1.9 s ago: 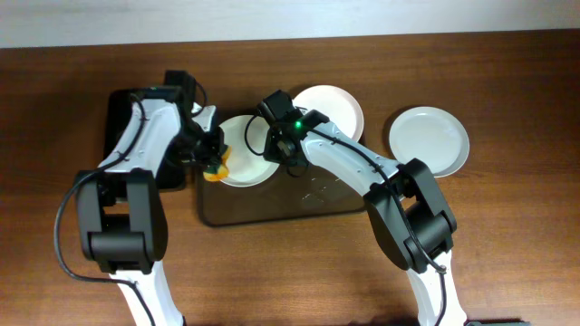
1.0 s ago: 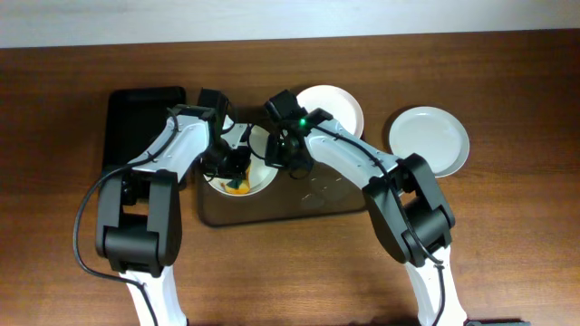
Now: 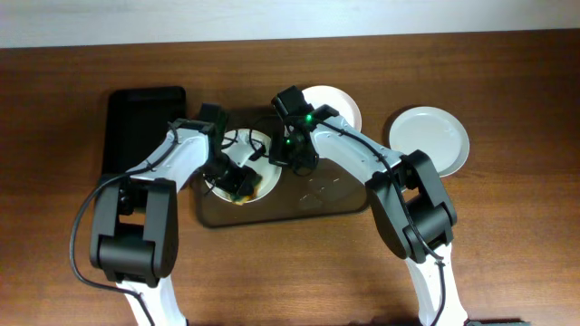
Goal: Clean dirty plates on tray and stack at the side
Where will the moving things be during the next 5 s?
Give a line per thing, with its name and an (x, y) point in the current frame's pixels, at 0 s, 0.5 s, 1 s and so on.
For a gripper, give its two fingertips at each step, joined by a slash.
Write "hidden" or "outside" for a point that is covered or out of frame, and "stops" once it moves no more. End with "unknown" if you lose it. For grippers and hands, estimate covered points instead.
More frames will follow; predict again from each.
yellow and green sponge: (246, 189) (227, 178) (216, 138) (197, 113) (186, 98) (187, 99) (190, 101) (195, 101) (199, 101) stops
cream plate: (243, 166) (241, 156) (237, 159) (254, 124) (278, 91) (288, 106) (406, 104) (429, 136) (420, 134) (414, 132) (414, 132)
pinkish white plate: (323, 121) (323, 121) (323, 121) (323, 121) (323, 121) (323, 121) (323, 121) (323, 121) (323, 121) (323, 121) (298, 138)
pale blue plate: (429, 141) (429, 141) (429, 141) (429, 141) (429, 141) (429, 141) (429, 141) (428, 141) (419, 136) (414, 133) (414, 133)
robot's left gripper: (250, 192)/(250, 192) (228, 173)/(228, 173) (209, 128)/(209, 128) (186, 83)/(186, 83) (183, 83)/(183, 83) (186, 84)/(186, 84) (187, 85)/(187, 85) (193, 88)/(193, 88) (202, 88)/(202, 88) stops
robot's right gripper: (278, 163)/(278, 163) (275, 163)/(276, 163) (276, 164)/(276, 164) (293, 136)/(294, 136) (311, 104)/(311, 104) (313, 105)/(313, 105) (460, 113)/(460, 113) (461, 154)/(468, 160) (393, 114)/(421, 127) (338, 147)/(354, 154) (300, 181)/(314, 186)

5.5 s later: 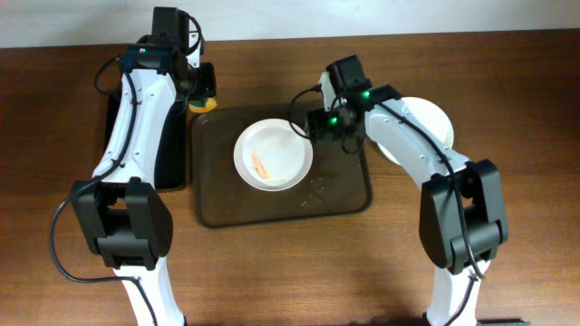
yellow and green sponge: (202, 101) (204, 101) (213, 103) (231, 121) (251, 135) (252, 151) (242, 170) (255, 154) (249, 141) (242, 141) (239, 147)
pinkish white plate: (273, 155) (266, 159) (268, 150) (269, 144) (269, 142) (268, 146) (266, 154) (271, 146) (268, 143) (264, 146) (263, 151)
robot's left gripper: (202, 88)/(202, 88) (204, 87)/(204, 87) (209, 88)/(209, 88) (235, 109)/(235, 109) (258, 136)/(258, 136) (253, 128)/(253, 128) (246, 171)/(246, 171) (257, 157)/(257, 157) (263, 123)/(263, 123) (256, 141)/(256, 141) (262, 122)/(262, 122)
robot's right gripper: (306, 133)/(332, 128) (285, 145)/(300, 140) (304, 155)/(304, 155) (306, 149)/(306, 149) stops

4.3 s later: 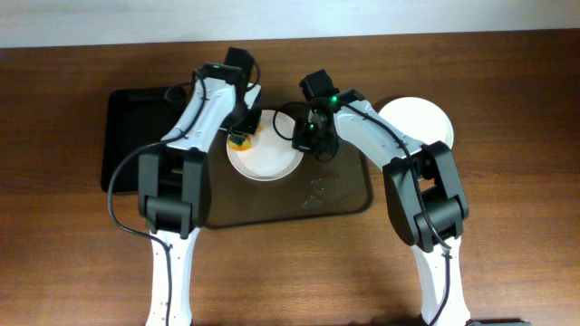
yellow and green sponge: (243, 139) (240, 145) (237, 151) (231, 137) (225, 112) (220, 94) (221, 95) (209, 106) (182, 131) (168, 144) (168, 144)
pinkish white plate: (265, 145) (263, 150) (262, 154) (274, 140) (293, 117) (323, 103) (387, 114) (419, 122) (416, 128) stops
robot's left gripper: (244, 133)/(244, 133) (268, 151)/(268, 151) (236, 137)/(236, 137) (252, 127)/(252, 127) (224, 90)/(224, 90) (226, 91)/(226, 91) (227, 92)/(227, 92) (215, 101)/(215, 101) (156, 124)/(157, 124) (109, 83)/(157, 74) (95, 67)/(146, 58)
robot's right gripper: (302, 149)/(303, 149) (305, 149)/(305, 149) (299, 150)/(299, 150) (303, 150)/(303, 150) (339, 118)/(339, 118) (336, 101)/(336, 101) (461, 110)/(461, 111) (435, 134)/(458, 148) (428, 112)/(456, 126) (435, 105)/(465, 119) (473, 135)/(530, 156)

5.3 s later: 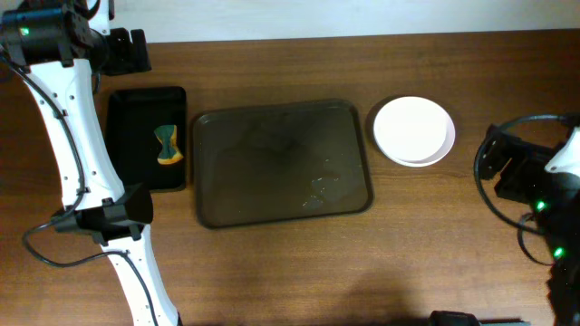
robot's left gripper: (95, 67)/(146, 58) (95, 67)/(146, 58) (95, 67)/(146, 58) (95, 67)/(146, 58) (95, 67)/(146, 58) (160, 63)/(211, 64) (138, 165)/(199, 170) (105, 182)/(166, 183) (132, 203)/(186, 208) (138, 206)/(190, 212) (138, 206)/(190, 212)
robot's right gripper: (490, 128)/(554, 142) (413, 184)/(463, 177) (411, 190)/(462, 180) (394, 201)/(441, 193) stops

